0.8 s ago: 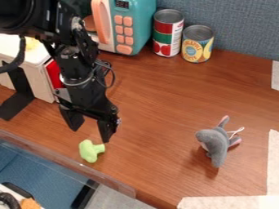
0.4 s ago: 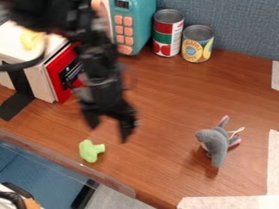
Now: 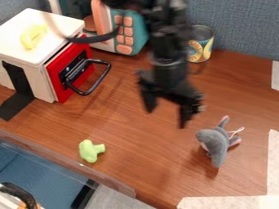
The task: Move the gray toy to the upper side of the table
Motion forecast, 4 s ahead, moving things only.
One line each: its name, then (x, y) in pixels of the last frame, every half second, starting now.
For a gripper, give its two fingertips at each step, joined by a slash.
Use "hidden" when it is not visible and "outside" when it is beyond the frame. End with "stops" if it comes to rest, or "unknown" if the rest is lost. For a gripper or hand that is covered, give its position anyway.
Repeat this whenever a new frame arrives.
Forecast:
gray plush bunny: (217, 142) (218, 143) (221, 145) (220, 131) (197, 108) (175, 85) (170, 81) stops
black robot gripper: (150, 112)/(182, 127) (192, 123)/(225, 141) (204, 143)/(230, 160) (207, 129)/(224, 141) (187, 108)/(202, 117) (166, 88)/(180, 94) (161, 78)/(179, 84) (159, 71)/(183, 78) (157, 65)/(187, 72)

